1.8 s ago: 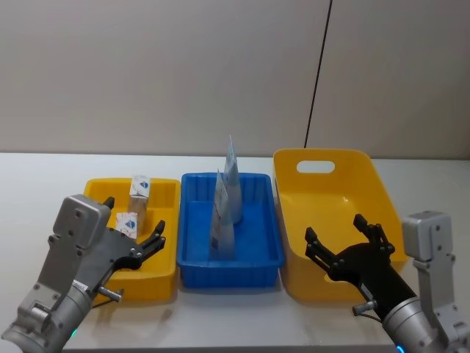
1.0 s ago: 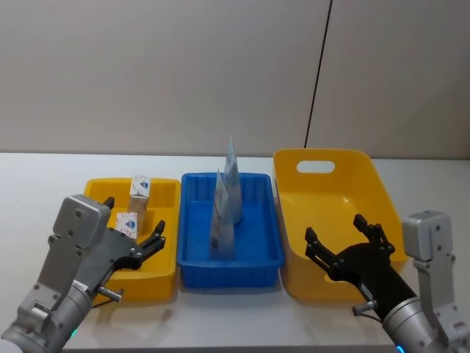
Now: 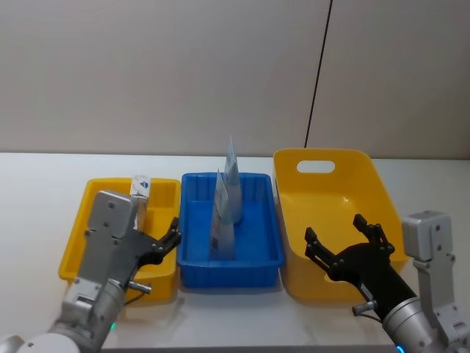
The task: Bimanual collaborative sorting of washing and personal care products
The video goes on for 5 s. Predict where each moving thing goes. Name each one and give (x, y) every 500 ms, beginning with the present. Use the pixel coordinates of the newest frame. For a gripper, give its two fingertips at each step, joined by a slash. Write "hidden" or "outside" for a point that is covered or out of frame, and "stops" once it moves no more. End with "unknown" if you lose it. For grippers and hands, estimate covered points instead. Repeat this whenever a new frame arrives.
pink and white soap box: (126, 241) (126, 241) (126, 241) (126, 241) (126, 241) (126, 241) (126, 241) (126, 241) (122, 240) (121, 235) (121, 222)
robot's left gripper: (127, 205)/(175, 222) (130, 223)/(179, 238) (116, 239)/(165, 255) (107, 250)/(155, 263) (99, 248)/(146, 260) (99, 242)/(144, 253) (99, 233)/(143, 245) (99, 228)/(142, 239) (105, 222)/(137, 230) (115, 217)/(131, 222) (116, 201)/(133, 207)

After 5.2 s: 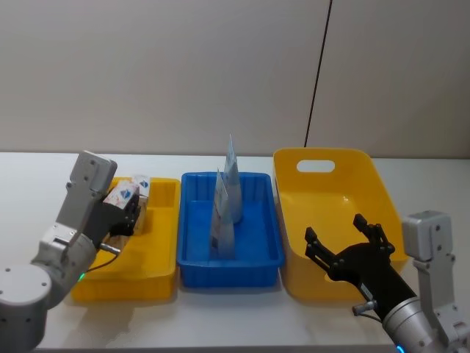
pink and white soap box: (121, 215) (128, 201) (147, 205) (170, 224) (203, 249) (213, 258) (223, 268) (228, 275) stops
robot's left gripper: (118, 190)/(134, 197) (129, 175)/(144, 185) (151, 178)/(165, 192) (179, 195)/(191, 212) (215, 220)/(223, 240) (235, 236)/(241, 257) (240, 244)/(245, 265) (241, 247)/(246, 268) stops
robot's right gripper: (308, 230)/(355, 216) (308, 230)/(355, 216) (308, 230)/(355, 216) (308, 230)/(355, 216) (308, 230)/(355, 216) (308, 230)/(355, 216) (308, 230)/(355, 216) (304, 224)/(350, 208) (296, 217)/(337, 193) (290, 224)/(322, 191) (283, 251)/(302, 207)

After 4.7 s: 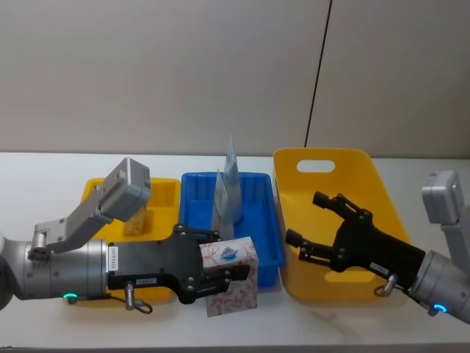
pink and white soap box: (229, 276) (229, 276) (229, 276) (229, 276) (229, 276) (229, 276) (229, 276) (229, 276) (229, 276) (229, 268) (235, 263)
robot's left gripper: (242, 248)/(247, 269) (242, 248)/(247, 269) (242, 249)/(247, 269) (242, 248)/(247, 269) (242, 248)/(247, 269) (242, 248)/(247, 269) (242, 248)/(247, 269) (242, 248)/(247, 269) (242, 248)/(247, 269) (241, 247)/(247, 269) (240, 237)/(251, 284)
robot's right gripper: (287, 234)/(314, 196) (284, 261)/(297, 214) (284, 274)/(290, 225) (278, 287)/(280, 236) (277, 293)/(277, 240) (268, 303)/(267, 248) (251, 305)/(250, 249) (233, 307)/(233, 251) (217, 301)/(216, 259) (213, 287)/(214, 265) (219, 281)/(219, 260)

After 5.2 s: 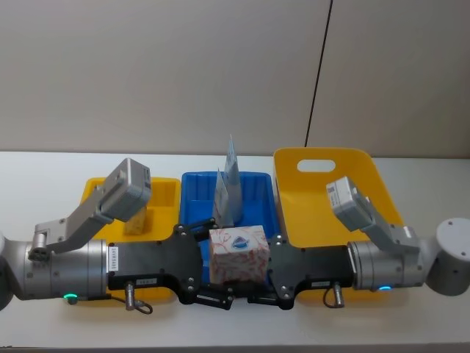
pink and white soap box: (239, 261) (267, 257) (296, 253) (321, 241) (341, 218) (361, 194) (365, 174) (360, 152) (346, 141) (337, 151) (339, 202)
robot's right gripper: (224, 283)/(224, 262) (243, 287)/(243, 267) (274, 279)/(274, 259) (309, 258)/(312, 240) (332, 231)/(338, 215) (344, 205)/(354, 193) (349, 186)/(362, 176) (346, 160)/(361, 154) (330, 149)/(345, 144) (322, 150)/(337, 146) (319, 153)/(338, 147)

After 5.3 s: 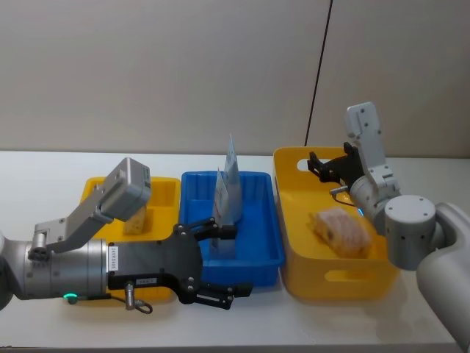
pink and white soap box: (341, 233) (349, 238) (349, 238) (349, 238) hidden hidden (349, 238) stops
robot's right gripper: (312, 154)/(343, 144) (299, 146)/(339, 134) (290, 146)/(331, 132) (286, 170)/(328, 154) (273, 191)/(314, 173) (255, 209)/(295, 190) (241, 213)/(281, 192) (223, 213)/(262, 191) (212, 212)/(249, 190) (204, 211)/(242, 189) (206, 205)/(228, 192)

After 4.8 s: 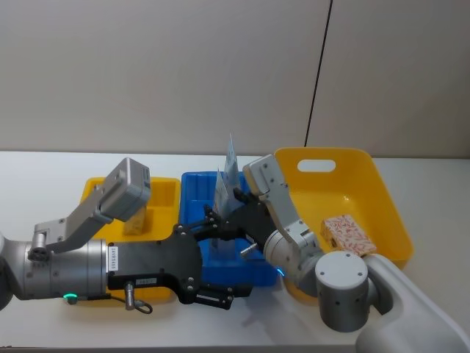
white and light blue refill pouch: (222, 219) (220, 219) (218, 213) (219, 197) (246, 178) (279, 159) (307, 154) (326, 170) (326, 208) (332, 252) (328, 253)
robot's right gripper: (204, 207)/(233, 190) (211, 203)/(222, 196) (216, 203)/(218, 201) (219, 181)/(221, 180) (238, 137)/(240, 136) (281, 118)/(282, 117) (321, 126)/(323, 125) (335, 143)/(336, 143) (321, 161)/(331, 158) (308, 159)/(339, 151) (288, 140)/(333, 128)

